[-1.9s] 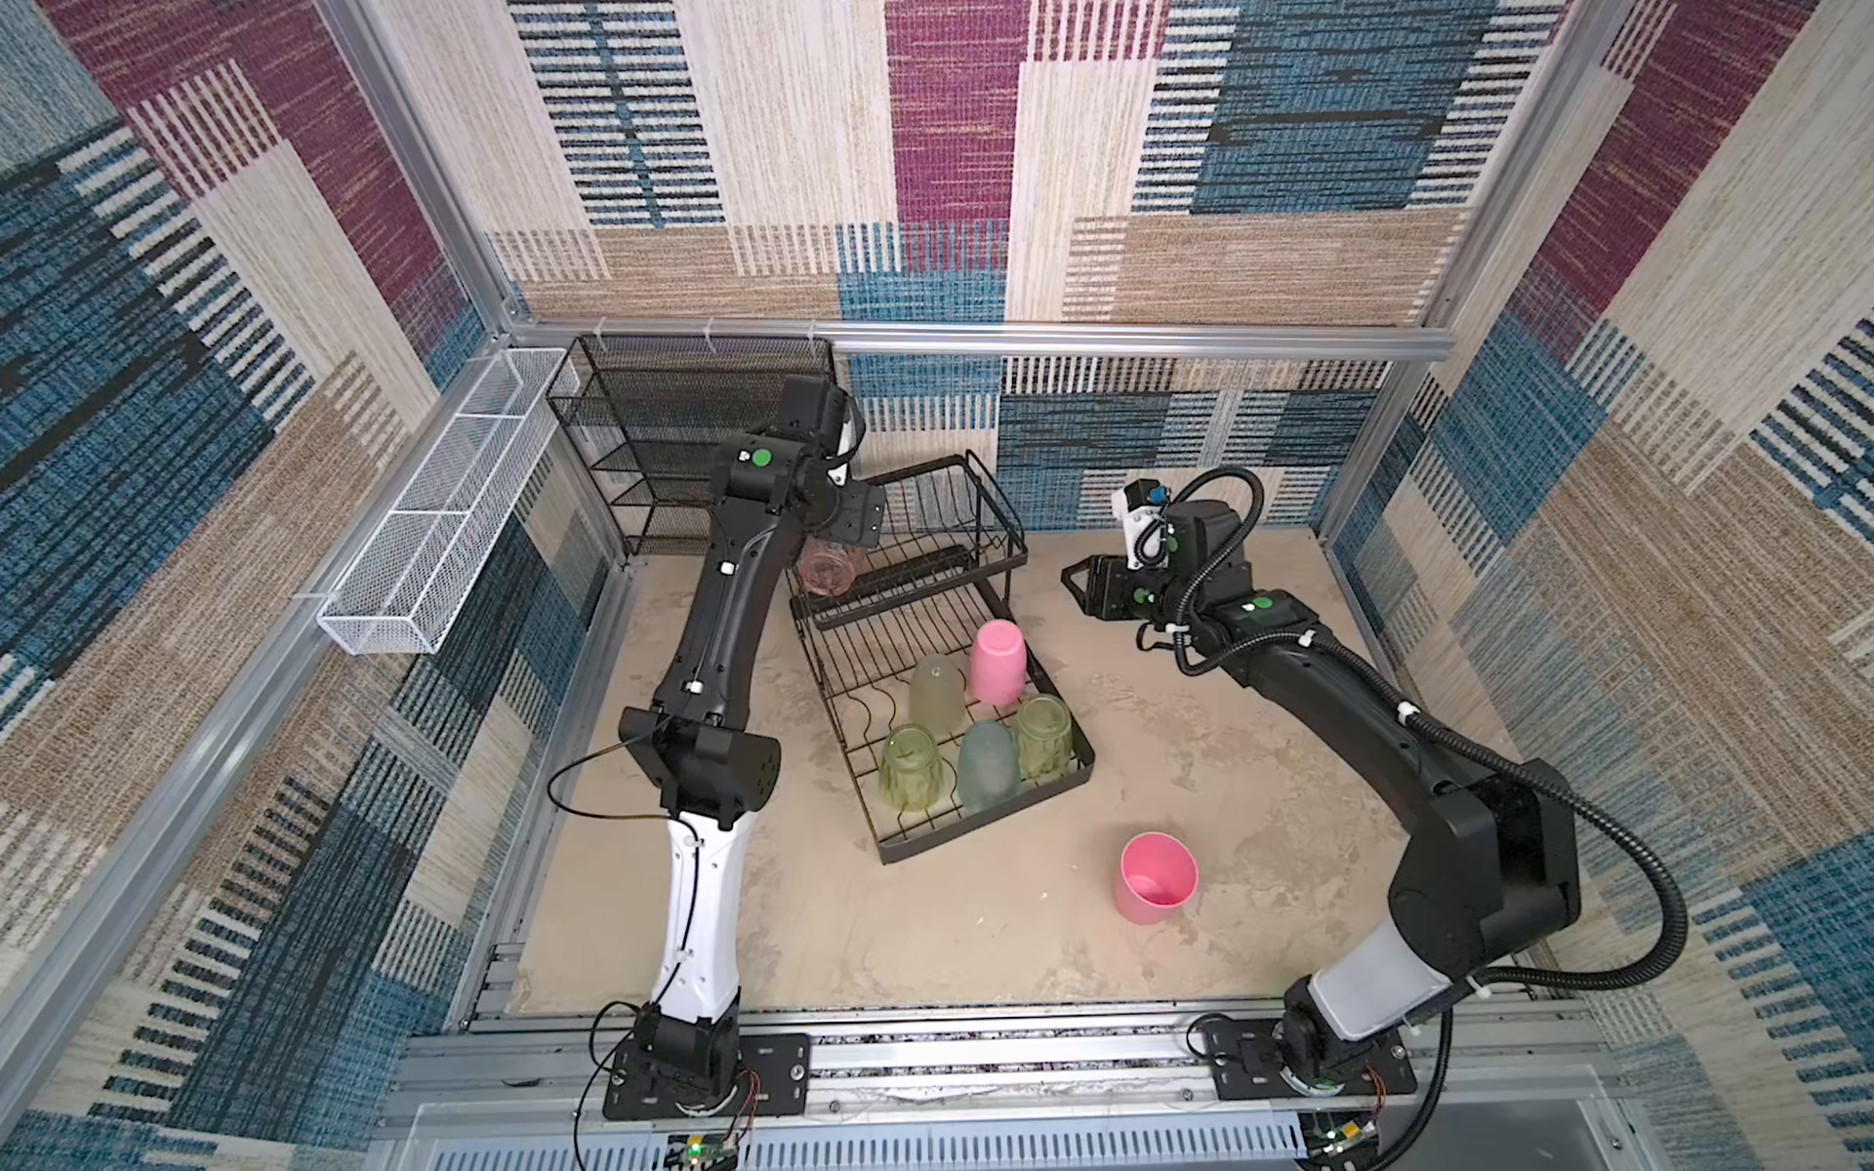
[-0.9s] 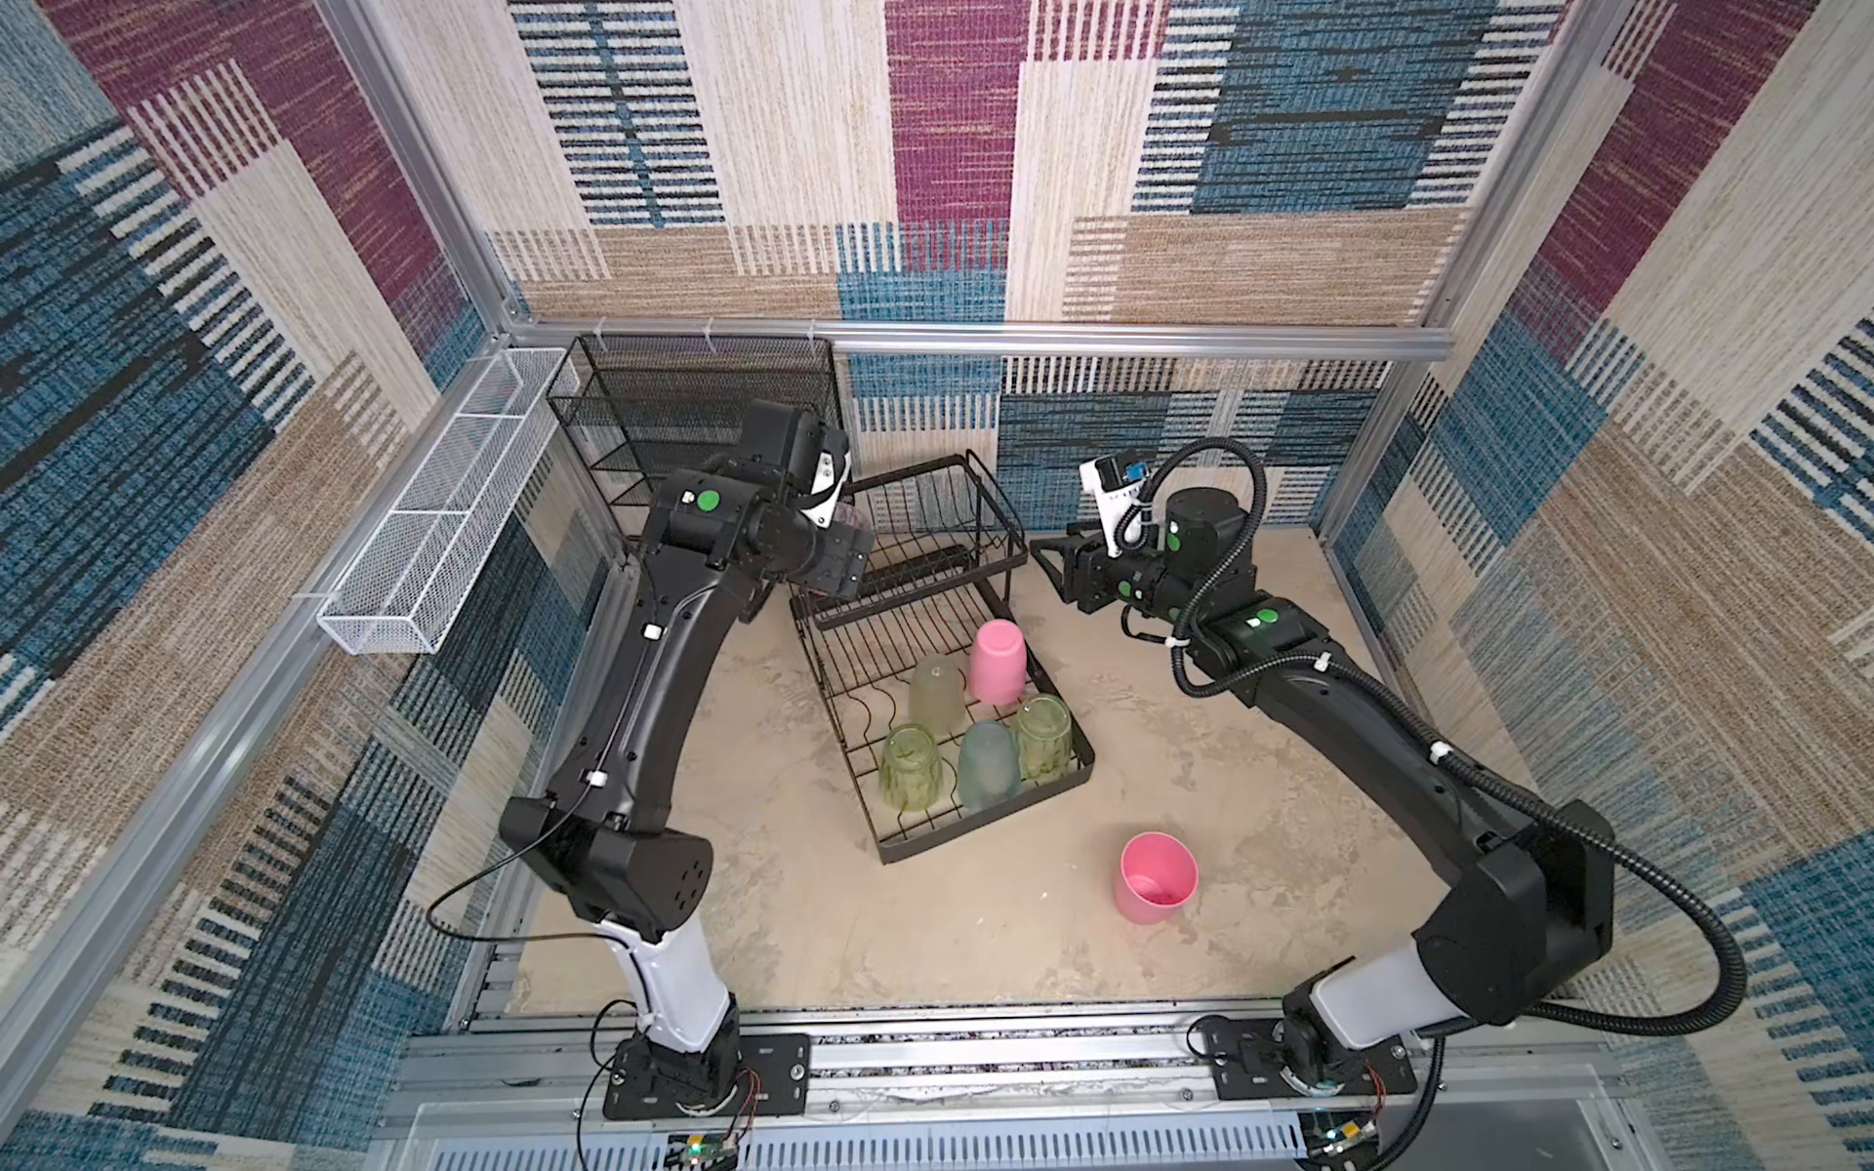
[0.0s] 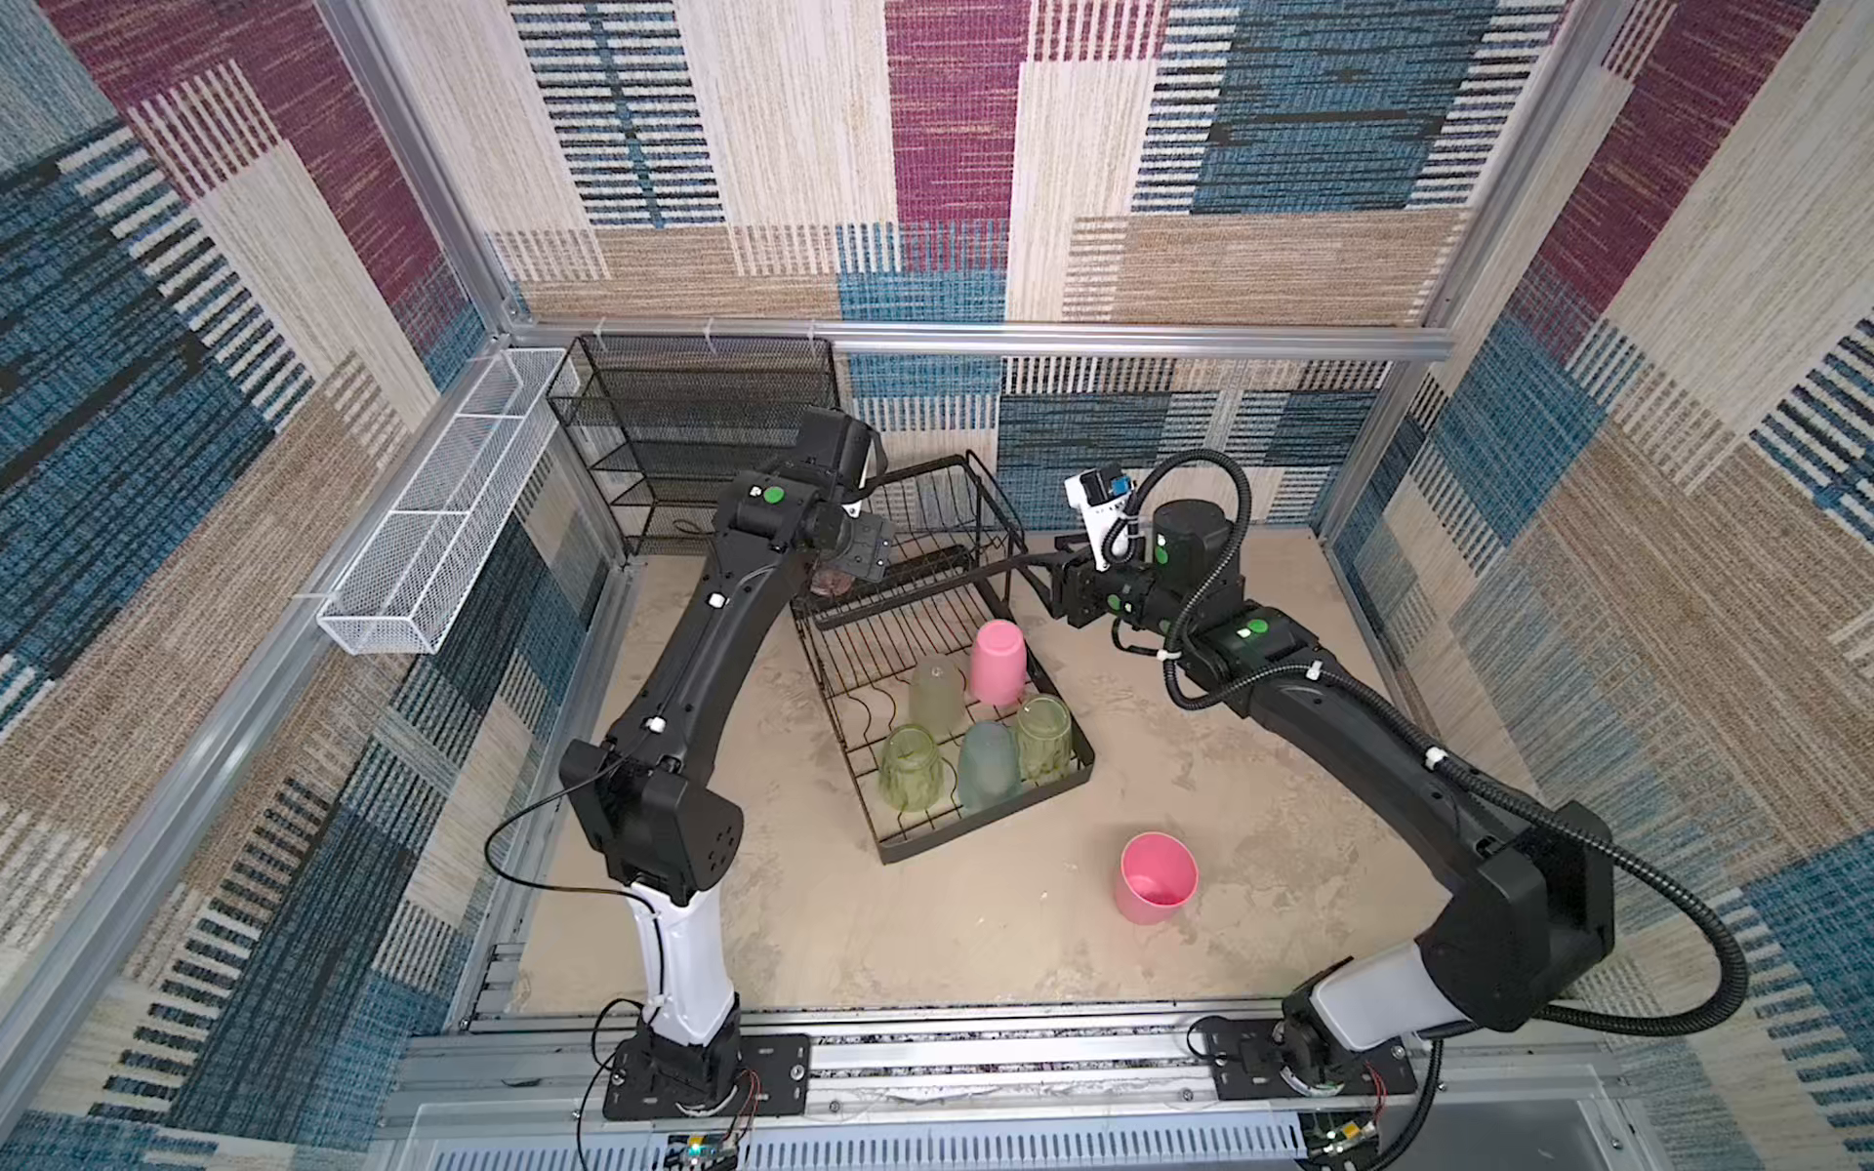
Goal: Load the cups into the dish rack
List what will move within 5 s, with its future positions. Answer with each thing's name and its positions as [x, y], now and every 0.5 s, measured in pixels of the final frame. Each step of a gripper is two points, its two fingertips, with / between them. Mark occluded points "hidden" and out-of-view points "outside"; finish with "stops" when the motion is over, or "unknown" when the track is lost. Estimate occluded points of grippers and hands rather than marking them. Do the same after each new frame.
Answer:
translucent pink cup: [834, 565] [837, 562] [837, 560] [854, 556] [882, 550] [911, 545] [923, 540] [929, 533] [931, 526] [933, 520] [932, 495]
robot's left gripper: [803, 530]/[872, 550] [801, 542]/[870, 554] [807, 542]/[864, 552] [805, 529]/[867, 537] [836, 537]/[897, 546] [884, 537]/[936, 554] [896, 534]/[944, 554] [899, 527]/[944, 548] [913, 518]/[952, 543] [916, 511]/[950, 542] [881, 498]/[927, 525]
robot's right gripper: [1018, 562]/[1055, 544] [1019, 565]/[1059, 546] [1019, 565]/[1060, 546] [1020, 564]/[1061, 545] [977, 523]/[1013, 506] [958, 497]/[977, 484] [956, 513]/[966, 497] [957, 527]/[962, 514] [952, 524]/[955, 515] [952, 519]/[952, 517] [949, 502]/[949, 501]

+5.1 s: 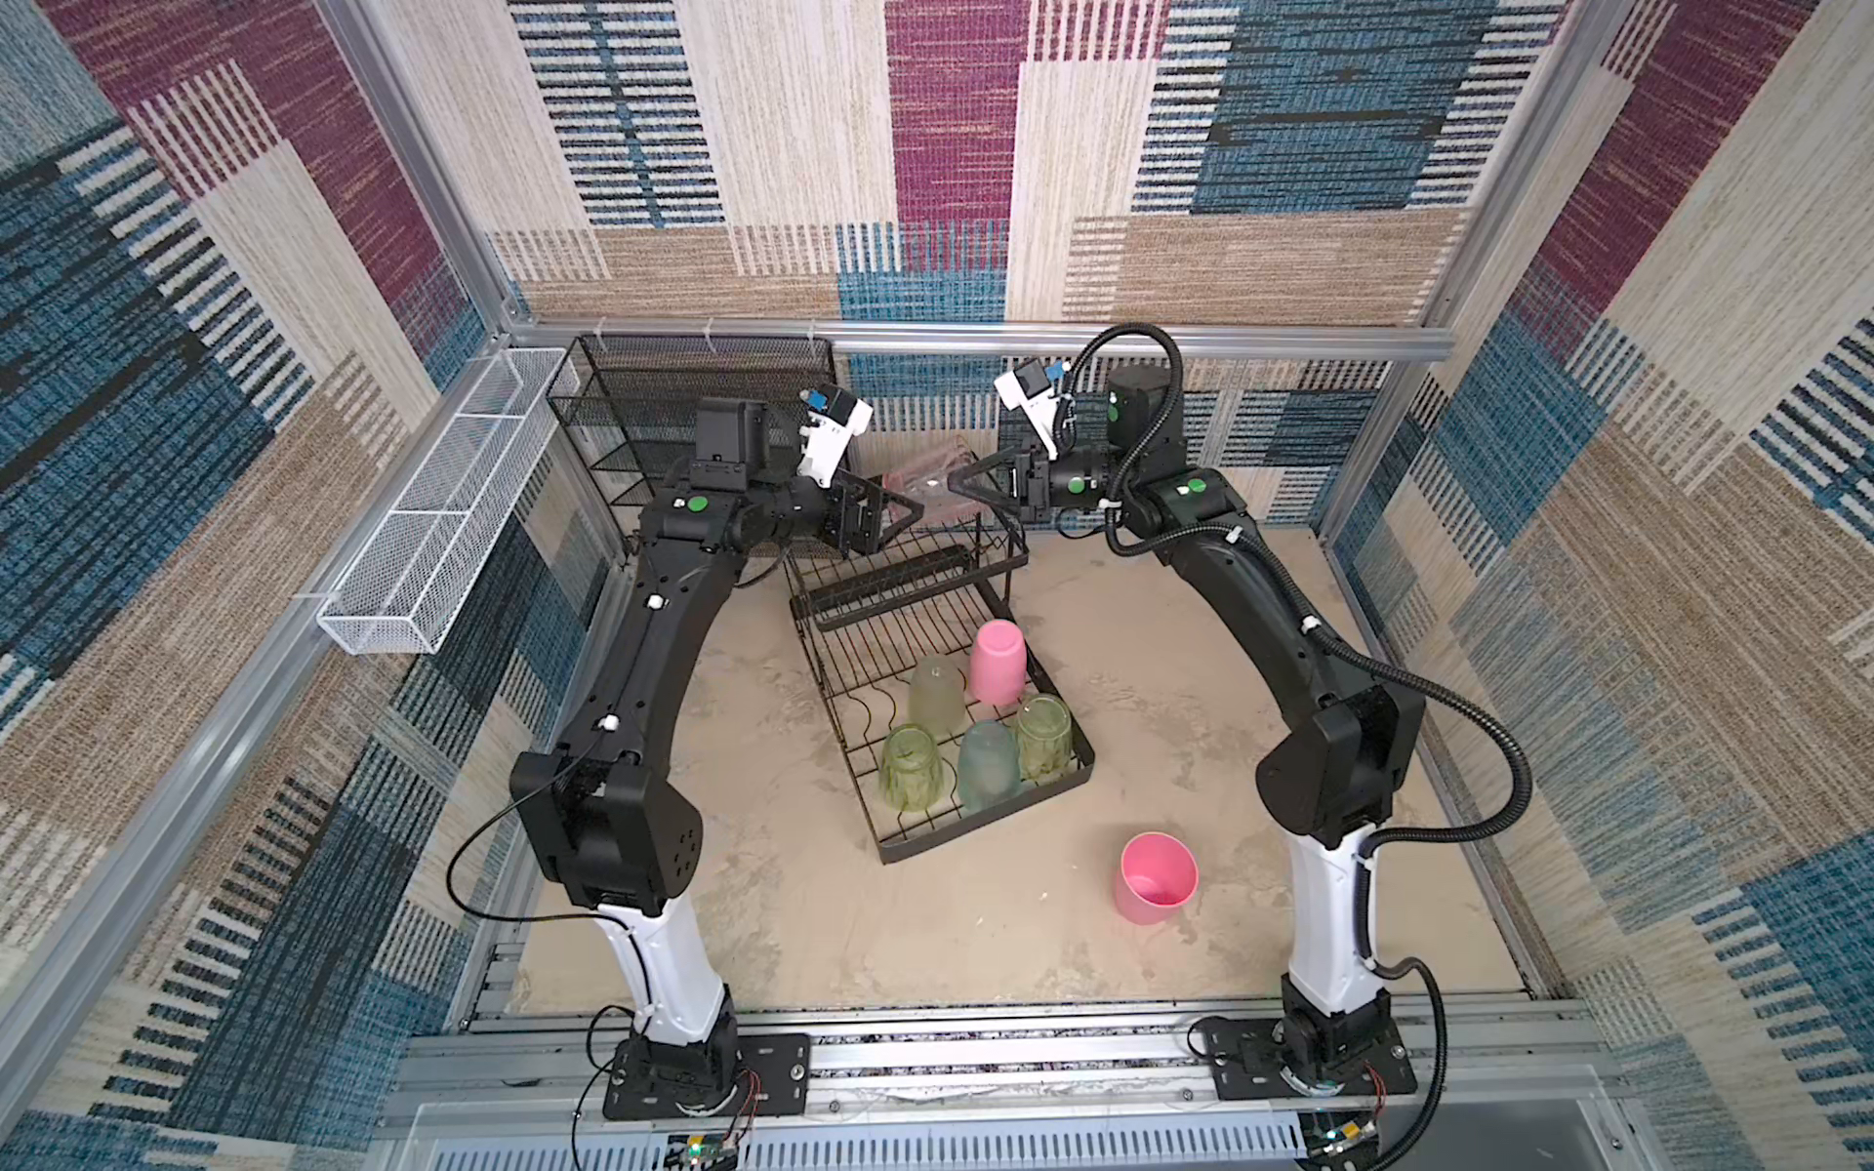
translucent pink cup: [931, 486] [927, 437] [919, 422] [905, 399] [896, 403] [885, 409] [870, 420] [828, 486] [821, 518] [831, 557] [829, 559]
robot's left gripper: [872, 489]/[919, 511] [847, 450]/[872, 458] [865, 413]/[873, 430] [876, 407]/[882, 425] [878, 403]/[885, 418] [880, 401]/[885, 410] [843, 414]/[858, 411] [778, 478]/[824, 461] [792, 516]/[850, 513] [803, 535]/[860, 538] [791, 527]/[861, 532]
robot's right gripper: [949, 483]/[950, 482] [952, 437]/[952, 436] [952, 421]/[951, 420] [940, 405]/[939, 404] [930, 404]/[929, 404] [930, 403]/[930, 403] [941, 399]/[939, 397] [979, 439]/[1005, 440] [1023, 510]/[1056, 506] [1022, 550]/[1058, 544] [1019, 555]/[1056, 547]

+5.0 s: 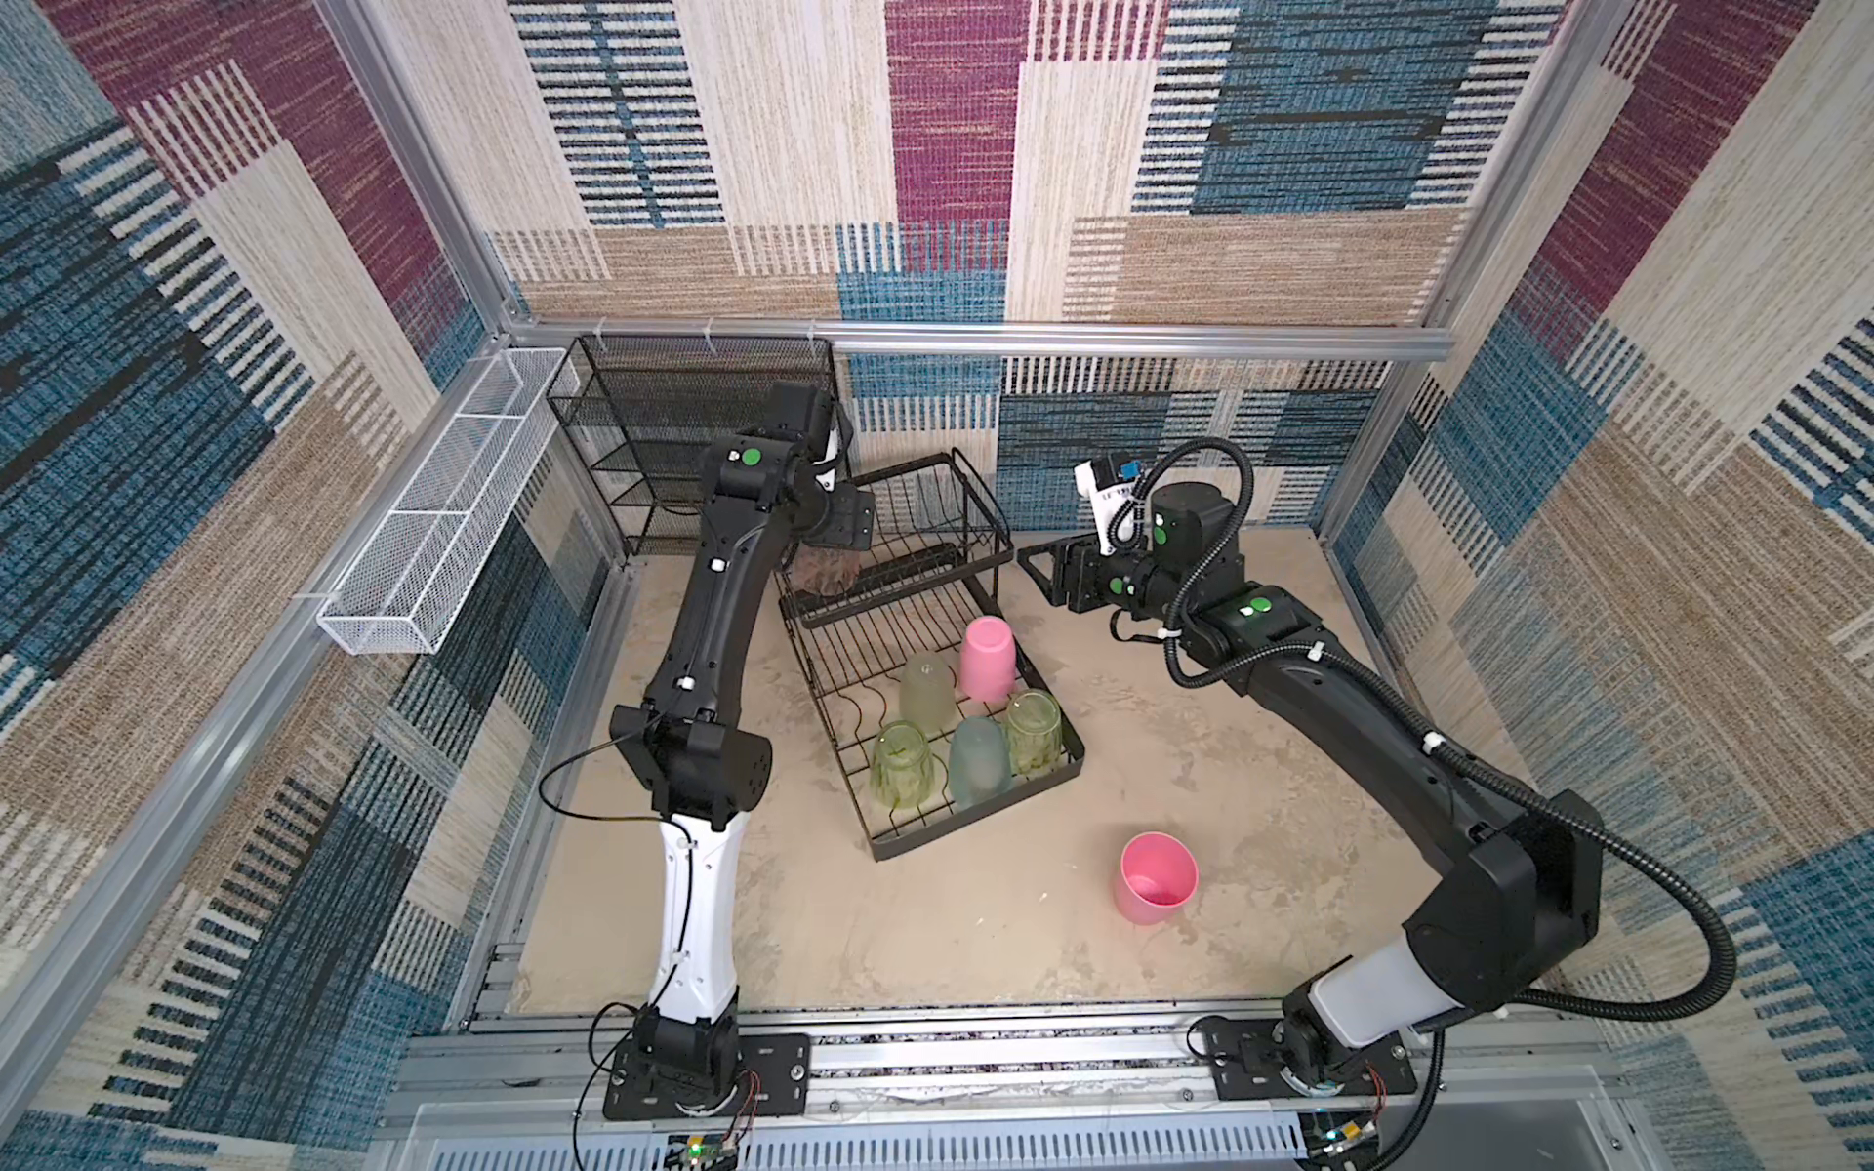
opaque pink cup: [1154, 875] [1154, 875] [1154, 875] [1154, 875] [1154, 875] [1154, 875] [1154, 875] [1153, 876] [1144, 876] [1173, 791] [1134, 606]
robot's left gripper: [791, 527]/[861, 532] [778, 514]/[851, 519] [772, 494]/[848, 498] [800, 508]/[880, 519] [936, 671]/[1002, 701] [1074, 793]/[1125, 828] [1120, 848]/[1162, 880] [1116, 856]/[1137, 872] [1112, 865]/[1116, 868] [1144, 780]/[1148, 782] [1093, 589]/[1097, 590]
robot's right gripper: [1019, 555]/[1056, 547] [1016, 557]/[1058, 546] [1031, 561]/[1077, 551] [1087, 653]/[1137, 648] [1181, 691]/[1231, 704] [1260, 689]/[1303, 714] [1275, 685]/[1312, 712] [1272, 693]/[1308, 719] [1265, 702]/[1298, 730] [1289, 650]/[1325, 678] [1269, 540]/[1292, 570]

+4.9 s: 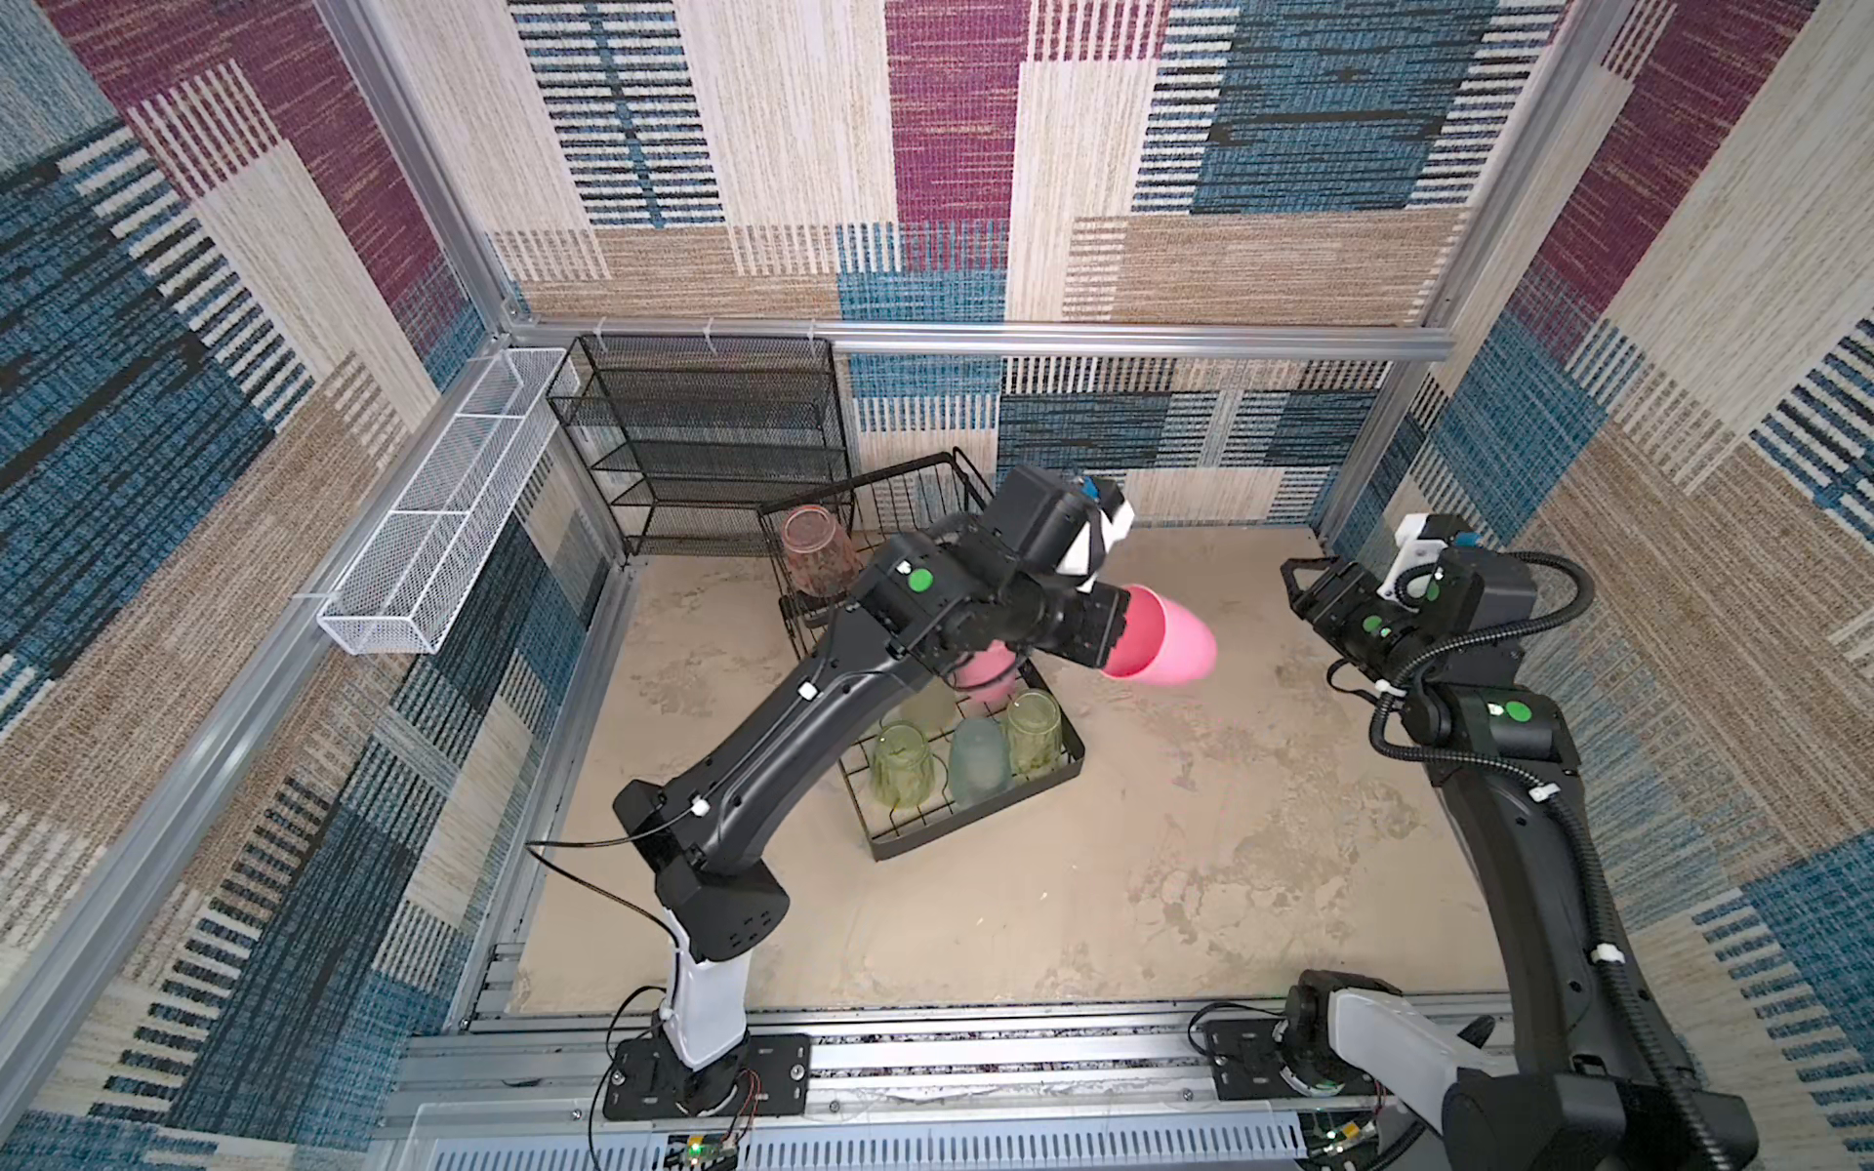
opaque pink cup: [1160, 638] [1063, 518] [1071, 471] [1091, 464] [1111, 466] [1122, 468] [1078, 442] [947, 450] [916, 480] [921, 496] [924, 505]
robot's left gripper: [1123, 632]/[1127, 634] [1028, 520]/[1032, 520] [1045, 475]/[1048, 474] [1066, 460]/[1069, 459] [1093, 471]/[1095, 470] [1097, 472]/[1109, 467] [1012, 482]/[1051, 469] [785, 554]/[843, 535] [725, 657]/[787, 638] [731, 674]/[792, 657] [731, 672]/[792, 655]
robot's right gripper: [1285, 566]/[1316, 594] [1237, 480]/[1235, 519] [1192, 419]/[1163, 476] [1166, 405]/[1140, 469] [1147, 414]/[1128, 475] [1145, 422]/[1131, 468] [1133, 386]/[1135, 428] [913, 385]/[960, 388] [885, 440]/[933, 425] [886, 470]/[933, 454] [890, 470]/[938, 458]

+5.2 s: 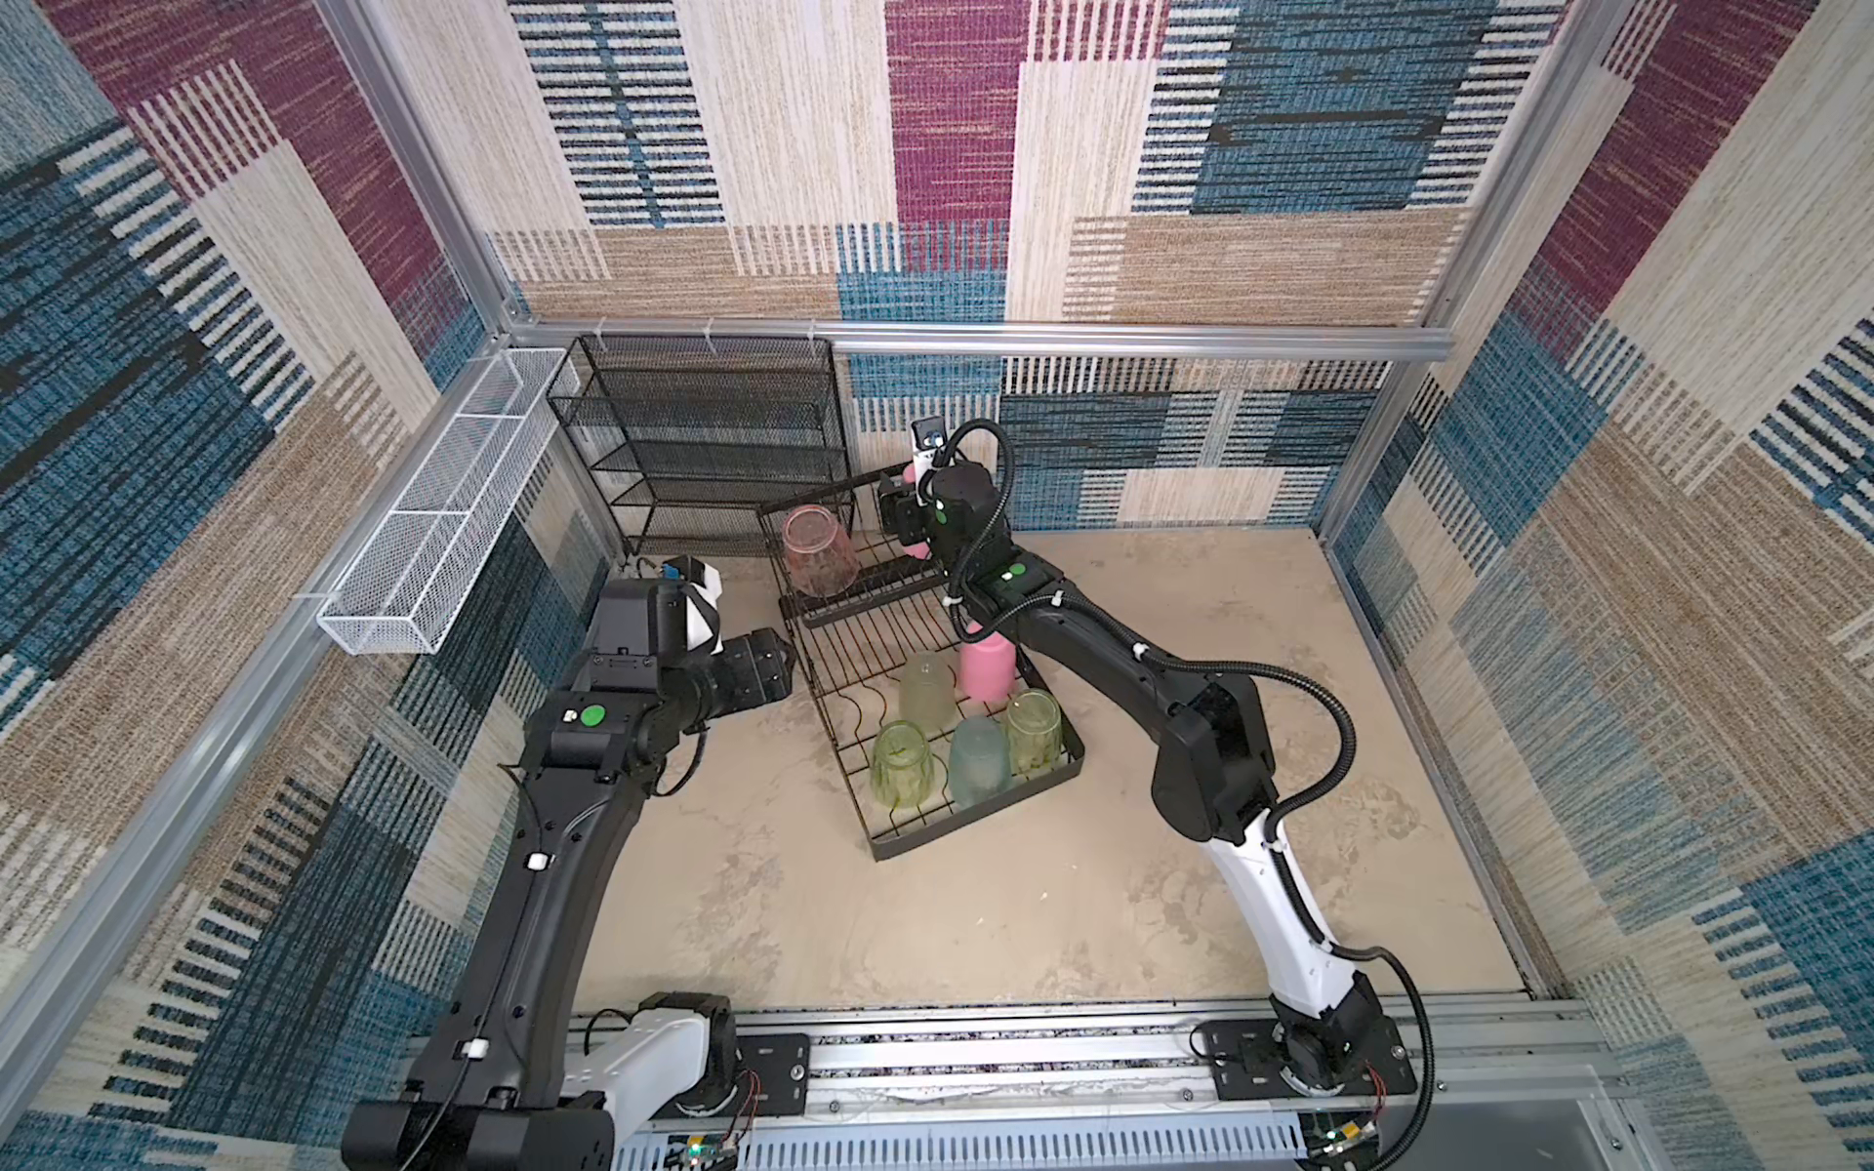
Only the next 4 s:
robot's left gripper: [730, 670]/[793, 653] [725, 667]/[792, 649] [667, 677]/[750, 651] [628, 726]/[700, 679] [639, 752]/[708, 711] [662, 733]/[730, 706] [692, 716]/[763, 704] stops
robot's right gripper: [885, 475]/[946, 459] [878, 456]/[952, 437] [1069, 429]/[1160, 416] [1265, 603]/[1355, 619] [1245, 671]/[1324, 690] [1231, 679]/[1309, 693] [1222, 689]/[1300, 699] [1216, 677]/[1292, 682] [1215, 678]/[1291, 683]

